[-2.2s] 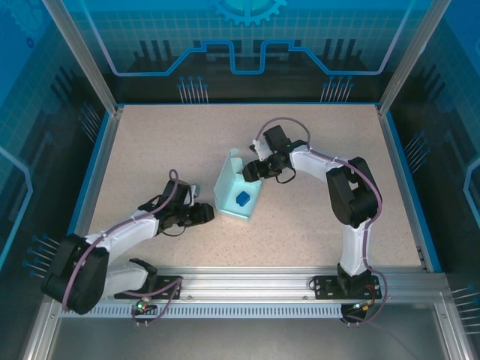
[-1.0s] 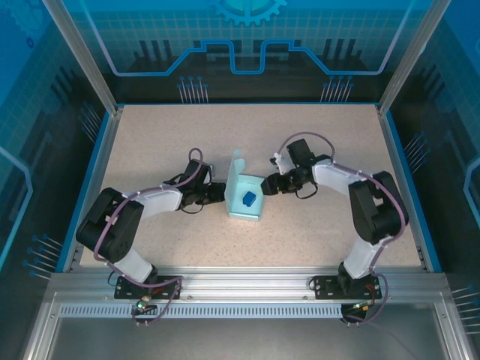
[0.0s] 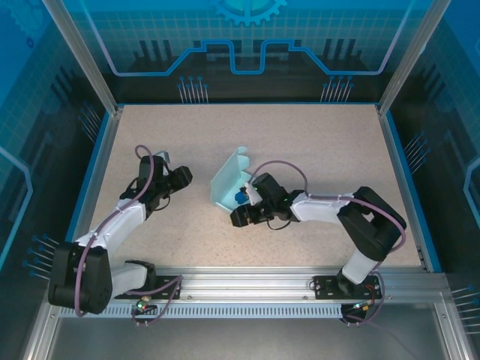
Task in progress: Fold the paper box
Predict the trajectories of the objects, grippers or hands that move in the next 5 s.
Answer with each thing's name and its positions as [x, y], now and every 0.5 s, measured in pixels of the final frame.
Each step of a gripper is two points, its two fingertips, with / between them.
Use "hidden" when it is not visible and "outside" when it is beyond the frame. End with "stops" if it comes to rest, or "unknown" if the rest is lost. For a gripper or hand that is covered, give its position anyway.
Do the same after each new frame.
light teal paper box: [234, 183] [227, 165] [227, 165] [228, 165] [228, 166] [227, 165] [227, 164] [231, 165] [237, 165] [242, 165] [243, 170]
small blue block: [241, 197] [229, 181] [229, 181] [229, 181] [229, 181] [229, 181] [229, 180] [233, 181] [237, 180] [242, 180] [242, 183]
robot's left gripper: [176, 179]/[188, 173] [170, 177]/[183, 171] [181, 170]/[196, 168] [189, 158]/[202, 158] [195, 155]/[204, 156] [200, 155]/[206, 155] [203, 156]/[206, 156] [209, 156]/[210, 156] [217, 153]/[217, 153] [222, 155]/[222, 155] [222, 161]/[222, 161]
robot's right gripper: [232, 220]/[245, 217] [218, 200]/[230, 195] [250, 156]/[263, 149] [249, 156]/[255, 152] [250, 154]/[253, 152] [252, 153]/[252, 153] [252, 153]/[252, 153] [254, 154]/[254, 154] [259, 152]/[260, 152] [264, 156]/[264, 156] [264, 161]/[264, 161]

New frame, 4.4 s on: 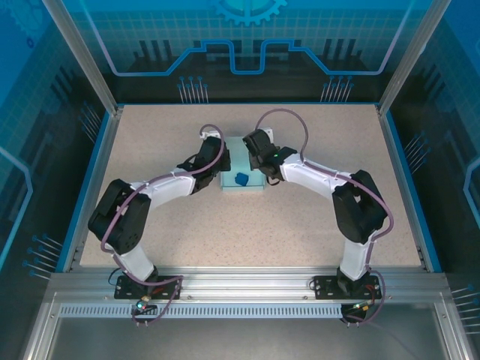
light teal paper box: [241, 164] [242, 169] [242, 175] [241, 181] [240, 186] stops
small blue block: [241, 179] [242, 182] [241, 186] [240, 189] [238, 191] [238, 192] [239, 192] [240, 192] [241, 192] [241, 192] hidden
robot's left gripper: [221, 154]/[221, 154] [223, 159]/[223, 159] [221, 166]/[221, 166] [218, 173]/[219, 173] [217, 178]/[218, 178] [212, 184]/[217, 184] [209, 185]/[220, 186] [203, 193]/[216, 194] [210, 159]/[222, 159] [232, 172]/[242, 172] [237, 187]/[246, 188]
robot's right gripper: [263, 155]/[263, 155] [265, 160]/[265, 160] [262, 168]/[262, 168] [261, 176]/[261, 176] [261, 182]/[261, 182] [261, 186]/[261, 186] [262, 187]/[262, 187] [263, 186]/[263, 186] [263, 186]/[263, 186] [264, 186]/[264, 186] [266, 194]/[274, 192]

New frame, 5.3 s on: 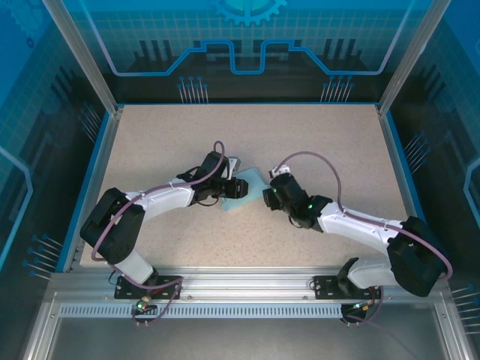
light teal paper box: [243, 189] [244, 191] [243, 191] [243, 191] [245, 192] [250, 197] [254, 198] [256, 195] [257, 192] [258, 190] [259, 189]
robot's left gripper: [237, 188]/[246, 189] [236, 191]/[245, 192] [234, 190]/[244, 190] [218, 164]/[231, 163] [227, 185]/[237, 184] [233, 191]/[242, 190] [233, 193]/[239, 192] [237, 191]/[243, 190] [244, 194]/[250, 192] [237, 191]/[246, 189] [231, 190]/[246, 196]
robot's right gripper: [268, 191]/[279, 188] [257, 184]/[267, 181] [258, 183]/[269, 179] [261, 198]/[274, 193] [267, 203]/[280, 200] [266, 207]/[277, 208] [265, 202]/[266, 203] [265, 193]/[265, 194] [264, 188]/[265, 189] [259, 186]/[260, 186] [259, 184]/[259, 184]

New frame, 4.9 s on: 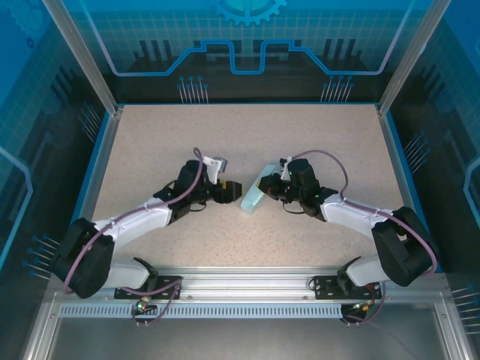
light teal paper box: [259, 189] [260, 187] [261, 186] [258, 184] [256, 181] [253, 180] [249, 183] [245, 185] [244, 189] stops
robot's left gripper: [228, 184]/[242, 187] [241, 192]/[258, 206] [248, 194]/[259, 205] [249, 194]/[256, 203] [241, 185]/[246, 193] [234, 180]/[238, 189] [227, 183]/[229, 192] [226, 185]/[228, 193] [226, 187]/[228, 196] [228, 189]/[229, 199] [228, 189]/[230, 200]
robot's right gripper: [259, 184]/[259, 185] [259, 183]/[259, 183] [259, 182]/[260, 183] [260, 179]/[266, 182] [272, 158]/[283, 154] [269, 158]/[280, 149] [264, 173]/[272, 161] [268, 183]/[274, 169] [269, 172]/[274, 160] [268, 177]/[271, 169] [269, 177]/[269, 177]

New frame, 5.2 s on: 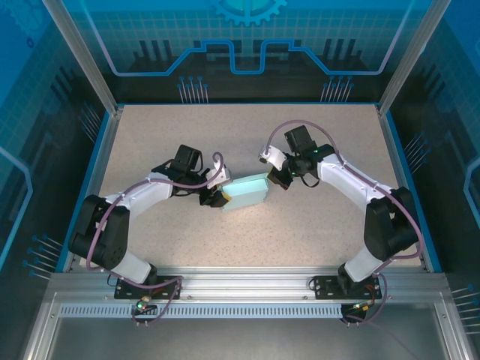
robot's left gripper: [228, 188]/[230, 200] [228, 189]/[231, 200] [229, 190]/[231, 199] [229, 189]/[231, 198] [229, 188]/[232, 198] [230, 188]/[232, 197] [229, 187]/[232, 198] [228, 185]/[233, 200] [227, 177]/[234, 194] [212, 175]/[226, 185] [207, 185]/[217, 190]
robot's right gripper: [269, 177]/[269, 177] [267, 176]/[267, 176] [266, 178]/[266, 178] [265, 177]/[265, 177] [266, 178]/[266, 178] [267, 179]/[267, 179] [266, 182]/[266, 182] [264, 184]/[264, 184] stops

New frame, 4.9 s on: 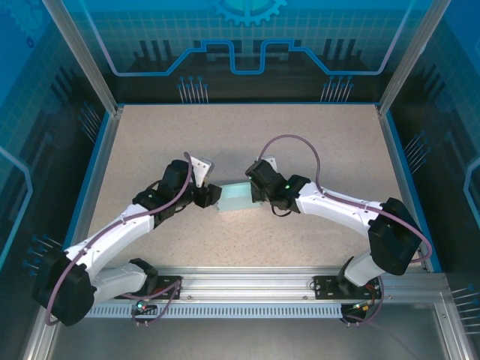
robot's left gripper: [205, 183]/[219, 189] [210, 189]/[214, 191] [209, 188]/[215, 191] [208, 187]/[215, 191] [211, 189]/[212, 189] [213, 188]/[214, 188] stops
robot's right gripper: [262, 186]/[262, 186] [262, 186]/[262, 186] [262, 186]/[262, 186] [261, 186]/[262, 186] [261, 187]/[261, 187] [261, 186]/[261, 186] [261, 186]/[261, 186] [261, 186]/[261, 186] [261, 188]/[261, 188] [261, 189]/[261, 189] [254, 194]/[263, 192]

